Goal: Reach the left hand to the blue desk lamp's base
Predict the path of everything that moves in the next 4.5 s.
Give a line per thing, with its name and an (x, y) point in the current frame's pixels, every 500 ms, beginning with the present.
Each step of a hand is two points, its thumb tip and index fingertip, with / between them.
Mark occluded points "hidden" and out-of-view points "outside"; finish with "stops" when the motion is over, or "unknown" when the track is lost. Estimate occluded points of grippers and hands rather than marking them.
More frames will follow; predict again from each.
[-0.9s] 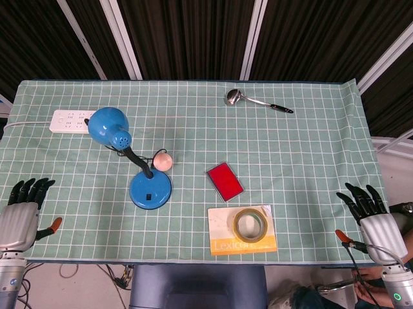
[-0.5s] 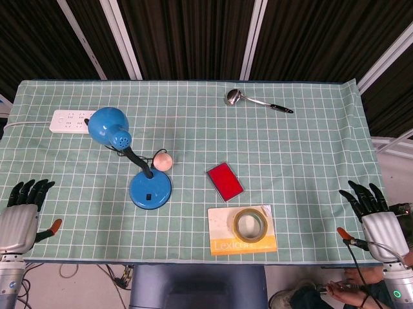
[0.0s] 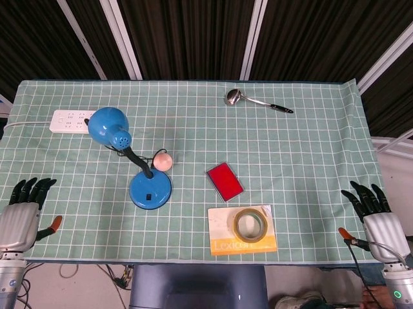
left robot hand: (61, 217)/(56, 180) (92, 211)/(100, 189) (117, 214)/(128, 199) (130, 213)/(140, 199) (135, 211)/(146, 197) (138, 211)/(149, 197) (138, 211)/(149, 196) (138, 211)/(149, 197) (136, 211)/(147, 195) (130, 201)/(138, 180)
right robot hand: (340, 229)/(342, 191) (342, 229)/(344, 191) (343, 229)/(346, 191) (344, 229)/(347, 191) (345, 228)/(349, 190) stops

